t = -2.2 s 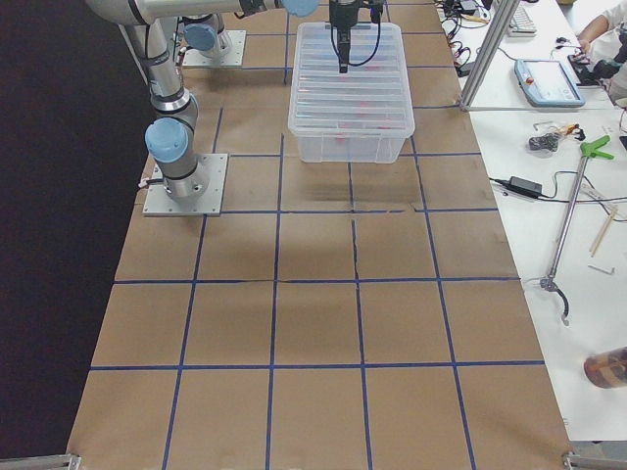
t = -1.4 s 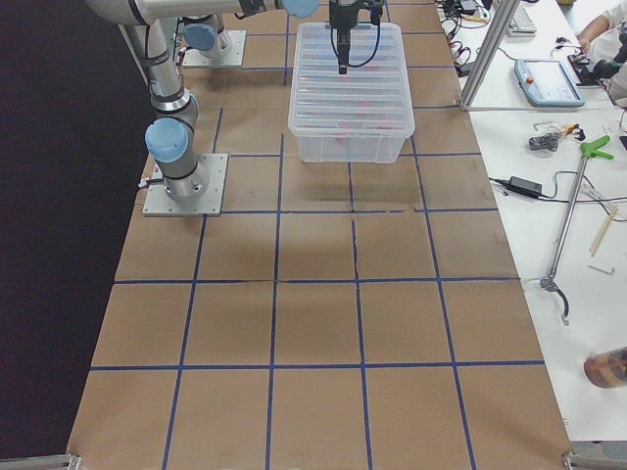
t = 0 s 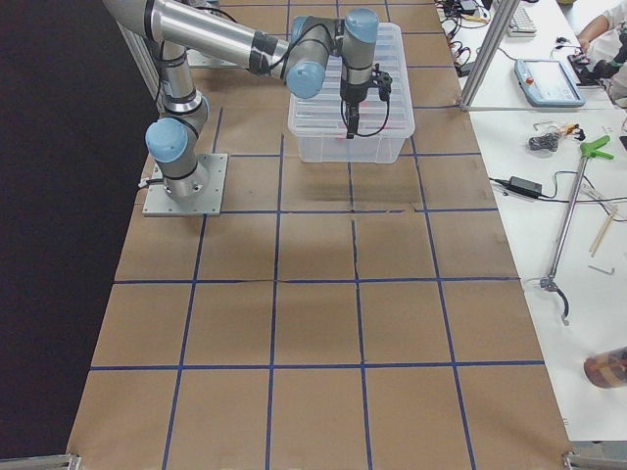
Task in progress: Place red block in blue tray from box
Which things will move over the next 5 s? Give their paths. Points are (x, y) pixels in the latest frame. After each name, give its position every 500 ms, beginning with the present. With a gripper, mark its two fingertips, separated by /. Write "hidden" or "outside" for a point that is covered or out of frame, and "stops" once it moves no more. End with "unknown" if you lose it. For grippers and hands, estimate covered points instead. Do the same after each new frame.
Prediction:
clear plastic box lid: (351, 76) (351, 78) (352, 79) (352, 86) (352, 94) (352, 102) (352, 111) (352, 115) stops
left gripper: (351, 139)/(351, 131) (349, 148)/(349, 140) (348, 157)/(348, 149) (351, 167)/(351, 158) (351, 178)/(351, 169) (351, 189)/(351, 179) (352, 200)/(352, 190) (351, 201)/(351, 192) (350, 174)/(350, 165) (349, 122)/(349, 114) (348, 77)/(348, 71)

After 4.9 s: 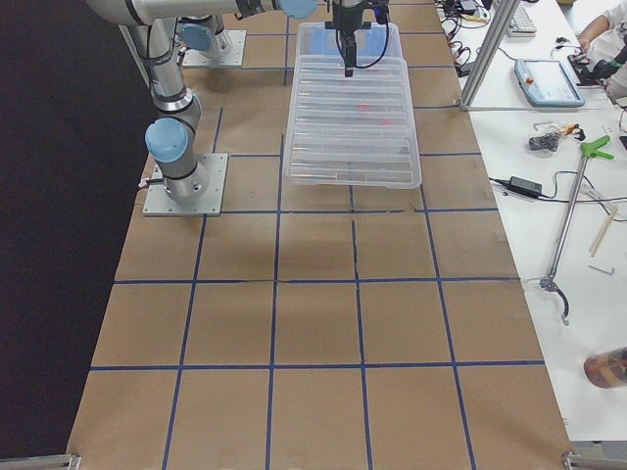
red block: hidden hidden hidden hidden hidden hidden hidden (352, 41) (350, 23) (348, 8) hidden
left gripper: (349, 77)/(349, 71) (346, 74)/(346, 68) (344, 71)/(344, 66) (343, 72)/(343, 66) (343, 72)/(343, 67) (343, 72)/(343, 67) (343, 72)/(343, 67) (347, 93)/(347, 86) (353, 130)/(354, 122) (358, 170)/(359, 160) (356, 215)/(357, 204)
right gripper: outside outside (336, 51)/(359, 50) (338, 64)/(359, 63) (341, 66)/(357, 66) (343, 63)/(357, 63) (346, 59)/(357, 59) (346, 41)/(356, 41) (344, 22)/(354, 22) (343, 8)/(353, 8) (342, 17)/(356, 17)

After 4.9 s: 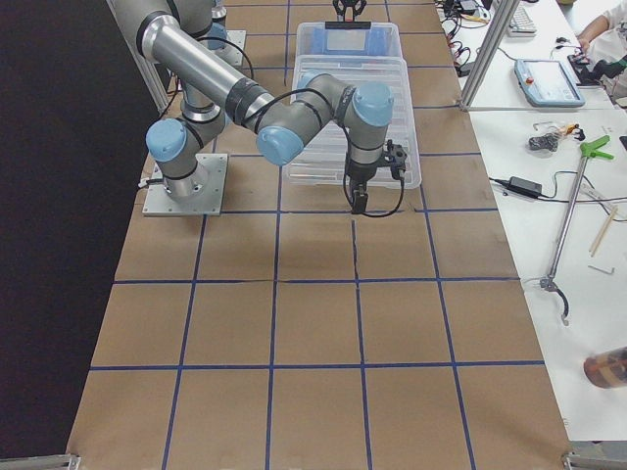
clear plastic box lid: (352, 117) (352, 117) (352, 116) (352, 111) (351, 104) (351, 96) (351, 89) (351, 82) (351, 80) stops
left gripper: (358, 214)/(359, 204) (349, 218)/(350, 208) (344, 219)/(345, 208) (346, 210)/(347, 200) (346, 200)/(347, 190) (344, 189)/(345, 179) (343, 178)/(344, 169) (343, 165)/(344, 156) (346, 142)/(346, 134) (348, 120)/(348, 112) (347, 103)/(347, 96)

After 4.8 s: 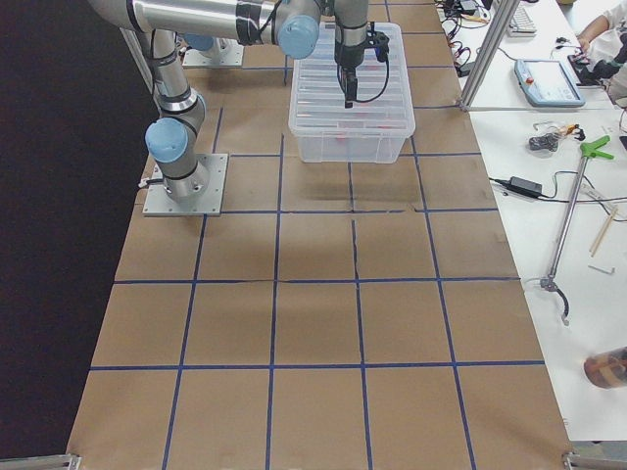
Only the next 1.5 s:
left gripper: (349, 109)/(349, 101) (345, 97)/(345, 90) (341, 86)/(341, 79) (338, 77)/(338, 71)

